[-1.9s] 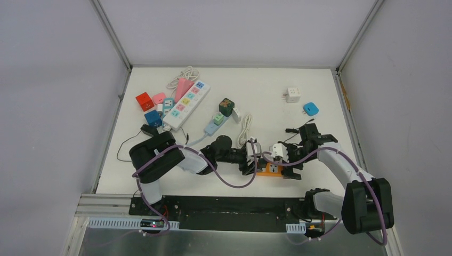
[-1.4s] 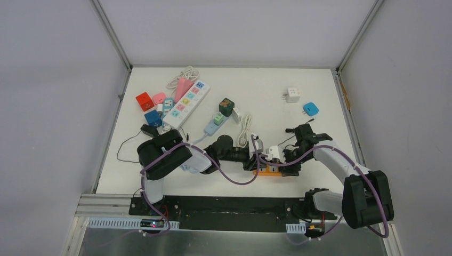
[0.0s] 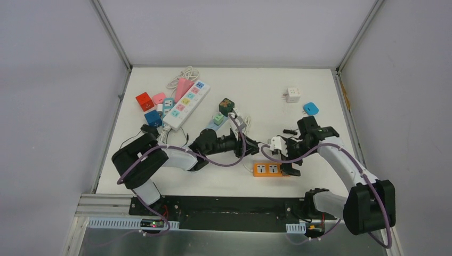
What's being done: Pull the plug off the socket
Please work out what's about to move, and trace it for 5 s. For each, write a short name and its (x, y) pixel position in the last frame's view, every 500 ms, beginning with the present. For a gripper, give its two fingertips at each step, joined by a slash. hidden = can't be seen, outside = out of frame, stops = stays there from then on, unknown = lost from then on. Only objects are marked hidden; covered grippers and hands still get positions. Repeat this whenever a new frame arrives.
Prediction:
black power adapter with cord: (255, 149) (248, 106) (236, 61) (183, 53) (159, 83) (158, 109) (158, 125) (158, 130) stops
robot's left gripper: (257, 142)/(259, 146) (249, 95)/(251, 97) (237, 47)/(240, 48) (187, 38)/(190, 38) (156, 73)/(160, 72) (156, 103)/(160, 102) (152, 119)/(165, 118) (150, 108)/(164, 107) (151, 113)/(169, 114) stops
robot's right gripper: (283, 174)/(280, 154) (287, 170)/(288, 150) (288, 169)/(289, 149) (288, 169)/(289, 149) (288, 170)/(289, 150) (288, 170)/(289, 150) (288, 171)/(289, 151) (286, 172)/(287, 152) (276, 178)/(273, 157) (269, 177)/(266, 158) (270, 173)/(269, 163)

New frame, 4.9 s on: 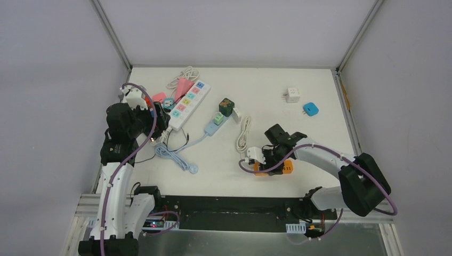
orange power strip: (273, 168) (292, 156) (327, 153) stops
robot's left gripper: (150, 113)/(170, 114) (150, 113)/(170, 114) (153, 113)/(172, 114) (159, 112)/(178, 113) (172, 116)/(189, 119) (201, 131)/(217, 139) (197, 128)/(214, 135) (194, 128)/(212, 134) (196, 128)/(214, 135) (204, 127)/(218, 136) (211, 126)/(217, 130)
robot's right gripper: (269, 174)/(268, 164) (286, 159)/(289, 151) (321, 150)/(330, 147) (321, 150)/(338, 147) (311, 136)/(327, 128) (284, 144)/(293, 131) stops

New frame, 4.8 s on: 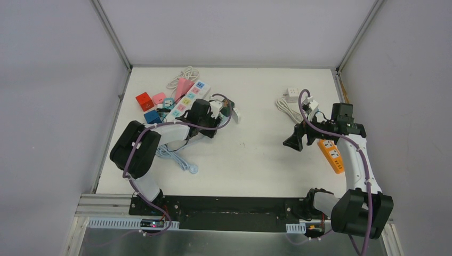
light blue power strip: (218, 122) (223, 125) (231, 132) (240, 141) stops
white plug adapter: (237, 115) (241, 120) (248, 128) (258, 135) stops
dark green cube adapter: (227, 107) (231, 111) (238, 117) (247, 124) (247, 125) stops
small light green plug: hidden hidden (230, 129) (238, 135) (239, 136) stops
robot's left gripper: (210, 125)/(217, 131) (212, 127)/(218, 131) (224, 140)/(231, 144) (233, 147)/(239, 151) stops
robot's right gripper: (284, 142)/(294, 131) (283, 143)/(293, 131) (264, 145)/(273, 133) (254, 137)/(266, 126) (259, 133)/(261, 131) (259, 134)/(261, 132) (261, 135)/(263, 133) (259, 135)/(261, 133) (262, 136)/(264, 134) stops

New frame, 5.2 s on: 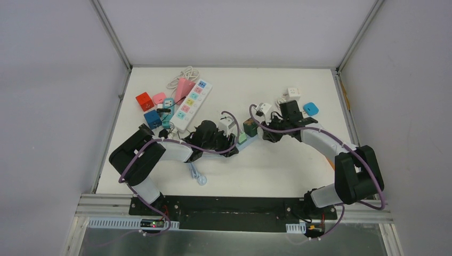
light blue power strip: (243, 142) (243, 142) (242, 143) (243, 142) (242, 143) (242, 143) (242, 142) (241, 141) (241, 140) (232, 129) (232, 130)
white plug adapter: (261, 134) (261, 134) (260, 134) (261, 134) (260, 134) (260, 134) (260, 134) (259, 133) (261, 133) (267, 139) (270, 138)
dark green cube adapter: (251, 127) (250, 128) (249, 129) (250, 128) (250, 128) (250, 129) (249, 128) (248, 127) (248, 124) (239, 113) (239, 114)
small light green plug: (242, 138) (241, 138) (240, 139) (241, 139) (240, 139) (241, 139) (240, 138) (239, 137) (240, 135) (233, 125) (234, 126)
robot's left gripper: (232, 145)/(238, 148) (231, 145)/(237, 149) (230, 145)/(236, 149) (229, 145)/(235, 149) (229, 145)/(235, 149) (228, 145)/(234, 149) (227, 145)/(233, 149) (226, 143)/(232, 147) (227, 141)/(233, 145) (221, 134)/(228, 137) (219, 134)/(230, 138)
robot's right gripper: (263, 138)/(265, 136) (265, 138)/(267, 136) (262, 139)/(263, 137) (264, 138)/(266, 136) (262, 139)/(263, 137) (264, 139)/(265, 137) (263, 139)/(264, 136) (262, 137)/(263, 134) (264, 135)/(266, 133) (270, 145)/(272, 143) (275, 143)/(277, 141)

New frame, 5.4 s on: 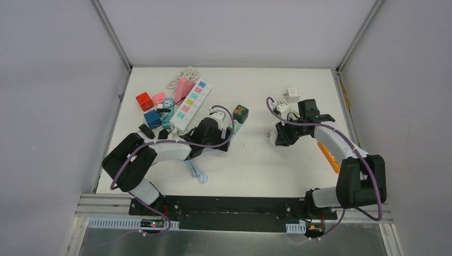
white plug adapter: (273, 138) (279, 137) (284, 137) (287, 137) (290, 135) (293, 133) (295, 132) (295, 132) (295, 135) (292, 140) (290, 143)
robot's left gripper: (213, 135)/(229, 141) (205, 139)/(222, 145) (200, 137)/(218, 144) stops
robot's right gripper: (276, 143)/(278, 141) (283, 142)/(285, 141) (289, 142)/(291, 141) (291, 142)/(293, 140) (293, 141)/(295, 140) (295, 141)/(297, 140) (300, 140)/(303, 137) (300, 141)/(309, 135) (308, 135)/(317, 131) (300, 135)/(308, 132) (294, 139)/(300, 135)

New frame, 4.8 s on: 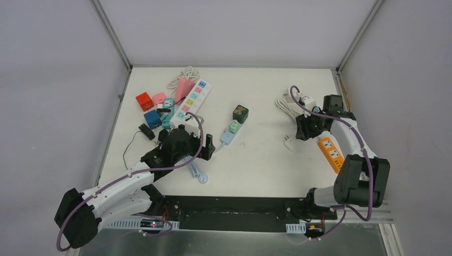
light blue power strip: (232, 130) (232, 130) (232, 130) (232, 130) (232, 130) (232, 130) (232, 130) (235, 133) (237, 137) stops
dark green cube adapter: (240, 114) (240, 114) (240, 114) (240, 114) (240, 114) (240, 114) (241, 115) (244, 119) (249, 124) (250, 126) (253, 128)
small light green plug: (234, 127) (234, 127) (234, 127) (234, 127) (234, 127) hidden hidden hidden (240, 134) (242, 135) (244, 137)
robot's left gripper: (197, 138)/(215, 146) (203, 139)/(219, 147) (210, 139)/(225, 148) (216, 137)/(230, 146) (222, 129)/(236, 136) (226, 117)/(239, 125) (231, 122)/(238, 127) (235, 125)/(238, 127) (240, 133)/(242, 136) (242, 135)/(244, 139) (244, 137)/(246, 140)
robot's right gripper: (297, 137)/(304, 133) (292, 139)/(298, 135) (289, 139)/(295, 133) (285, 140)/(290, 133) (282, 142)/(286, 135) (281, 144)/(286, 138) (281, 145)/(286, 139) (280, 143)/(285, 137) (262, 123)/(269, 120) (251, 125)/(261, 119) (248, 127)/(256, 123)

